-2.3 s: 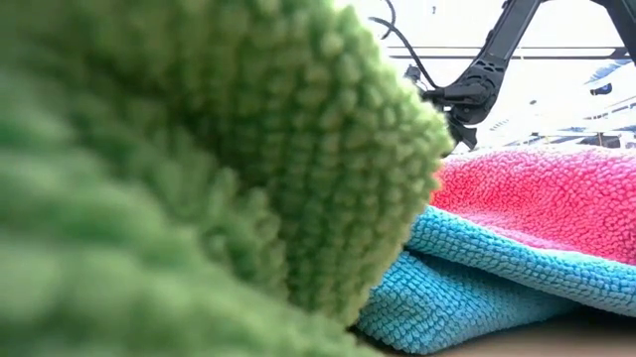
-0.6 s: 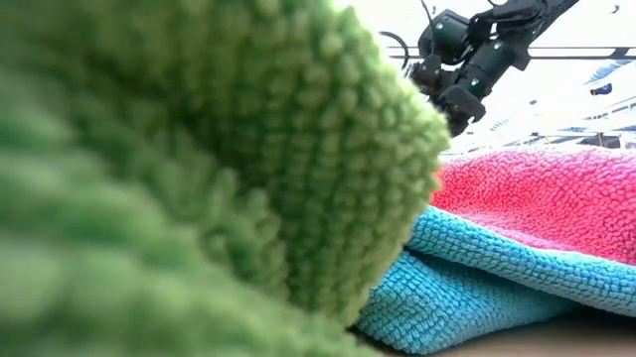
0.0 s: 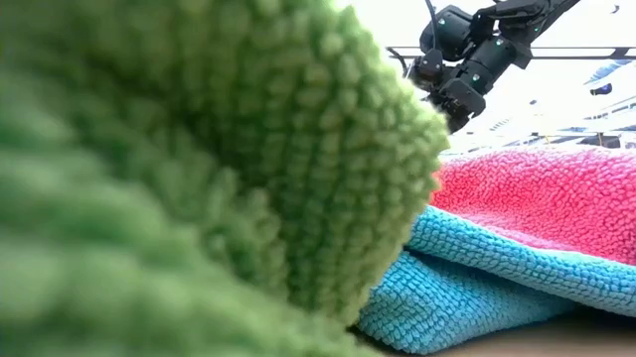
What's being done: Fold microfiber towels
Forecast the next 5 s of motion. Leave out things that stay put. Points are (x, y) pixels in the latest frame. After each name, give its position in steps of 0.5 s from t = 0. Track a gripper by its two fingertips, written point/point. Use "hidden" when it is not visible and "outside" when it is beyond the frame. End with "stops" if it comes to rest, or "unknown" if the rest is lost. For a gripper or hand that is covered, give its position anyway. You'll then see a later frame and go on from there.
robot's left gripper: (334, 203)/(332, 210) (334, 198)/(332, 202) (337, 166)/(335, 168) (314, 213)/(312, 214) (312, 223)/(310, 225) (316, 213)/(313, 215) (331, 205)/(328, 207) (340, 204)/(338, 206) (331, 209)/(329, 210) (330, 209)/(328, 210) (327, 199)/(326, 200)
robot's right gripper: (411, 152)/(407, 153) (413, 166)/(409, 169) (392, 196)/(392, 196) (402, 232)/(404, 231) (410, 238)/(409, 237) (409, 195)/(407, 194) (404, 195)/(412, 194) (410, 208)/(422, 209) (410, 226)/(423, 225) (410, 232)/(416, 231) (408, 217)/(408, 217)

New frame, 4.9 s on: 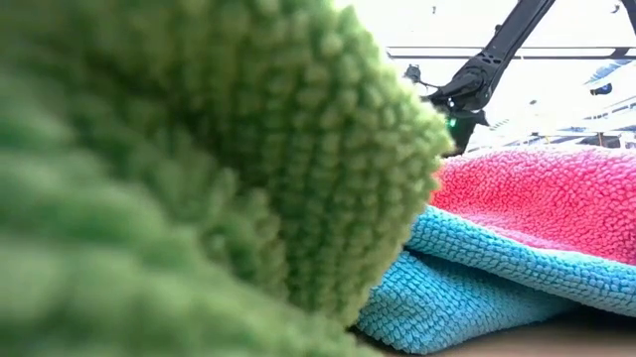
robot's left gripper: (327, 205)/(325, 206) (318, 197)/(318, 198) (302, 202)/(302, 202) (310, 187)/(309, 188) (317, 203)/(309, 213) (320, 201)/(314, 213) (325, 209)/(318, 222) (325, 212)/(321, 219) (320, 208)/(319, 209) (319, 192)/(319, 193) (318, 193)/(317, 195)
robot's right gripper: (413, 225)/(413, 225) (395, 198)/(395, 198) (400, 202)/(399, 202) (400, 193)/(400, 193) (399, 193)/(399, 193) (398, 192)/(398, 192) (398, 192)/(398, 192) (398, 193)/(398, 192) (400, 194)/(400, 193) (403, 190)/(403, 190) (413, 183)/(413, 183)

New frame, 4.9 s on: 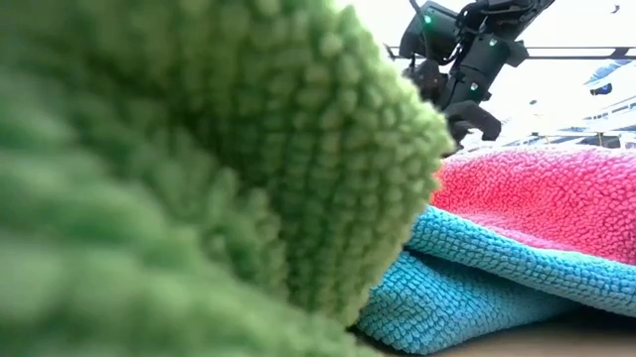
robot's left gripper: (317, 194)/(316, 196) (320, 192)/(319, 193) (313, 191)/(311, 192) (304, 202)/(302, 203) (306, 206)/(300, 209) (330, 188)/(327, 190) (296, 224)/(293, 226) (298, 224)/(295, 226) stops
robot's right gripper: (410, 179)/(410, 179) (424, 191)/(424, 191) (424, 187)/(423, 187) (430, 208)/(429, 208) (446, 212)/(433, 210) (453, 205)/(441, 204) (427, 199)/(418, 200) (428, 209)/(418, 208) (430, 214)/(426, 213) (422, 199)/(418, 198) (449, 199)/(431, 188)

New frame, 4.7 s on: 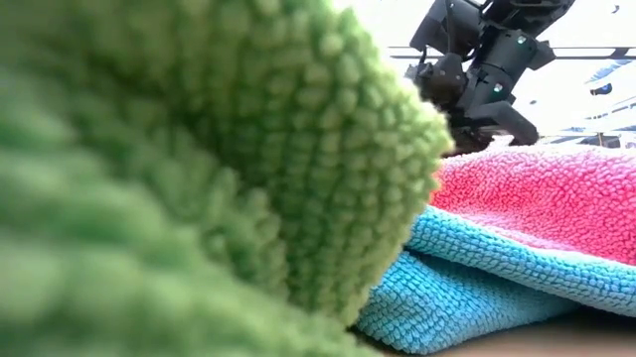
robot's left gripper: (300, 223)/(298, 225) (301, 223)/(299, 224) (302, 223)/(300, 224) (301, 223)/(300, 224) (304, 222)/(302, 223) (304, 222)/(303, 223) (298, 224)/(295, 225) (295, 224)/(292, 226) (294, 225)/(290, 226) (289, 226)/(286, 227) (287, 211)/(284, 213)
robot's right gripper: (426, 193)/(420, 192) (446, 198)/(426, 184) (446, 214)/(429, 201) (430, 210)/(421, 202) (423, 216)/(420, 213) (414, 200)/(414, 200) (423, 194)/(422, 194) (423, 216)/(421, 215) (430, 206)/(418, 202) (427, 171)/(418, 170) (404, 184)/(400, 183)

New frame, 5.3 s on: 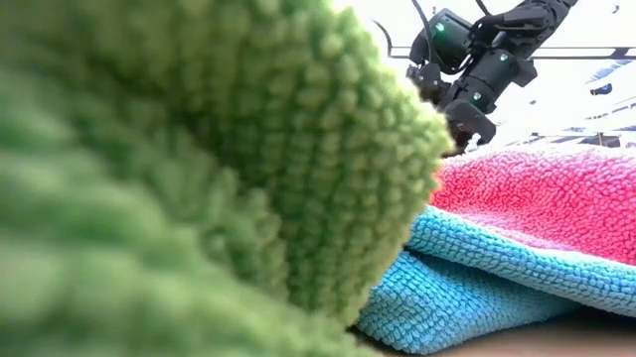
robot's left gripper: (308, 195)/(305, 196) (314, 228)/(311, 229) (300, 230)/(301, 230) (300, 204)/(299, 204) (299, 202)/(279, 212) (291, 216)/(271, 227) (298, 226)/(287, 229) (312, 197)/(301, 201) (301, 213)/(273, 225) (291, 229)/(273, 239) (285, 237)/(282, 239)
robot's right gripper: (404, 181)/(399, 181) (410, 178)/(403, 179) (411, 177)/(405, 178) (407, 176)/(401, 176) (406, 176)/(401, 176) (405, 173)/(399, 174) (401, 170)/(396, 171) (402, 170)/(397, 171) (401, 168)/(395, 169) (400, 167)/(394, 168) (382, 156)/(378, 158)

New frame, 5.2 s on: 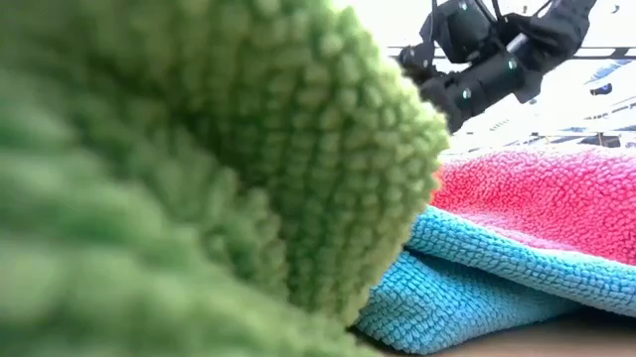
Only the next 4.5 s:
robot's left gripper: (286, 232)/(284, 233) (295, 213)/(293, 213) (320, 204)/(317, 205) (321, 203)/(318, 204) (321, 203)/(318, 205) (326, 201)/(320, 203) (346, 191)/(342, 194) (352, 191)/(348, 194) (362, 195)/(359, 198) (367, 192)/(356, 201)
robot's right gripper: (360, 162)/(360, 162) (354, 210)/(355, 208) (359, 238)/(358, 235) (372, 218)/(370, 216) (361, 201)/(360, 199) (367, 212)/(367, 210) (371, 237)/(372, 234) (371, 237)/(371, 234) (371, 237)/(371, 234) (378, 221)/(377, 219)

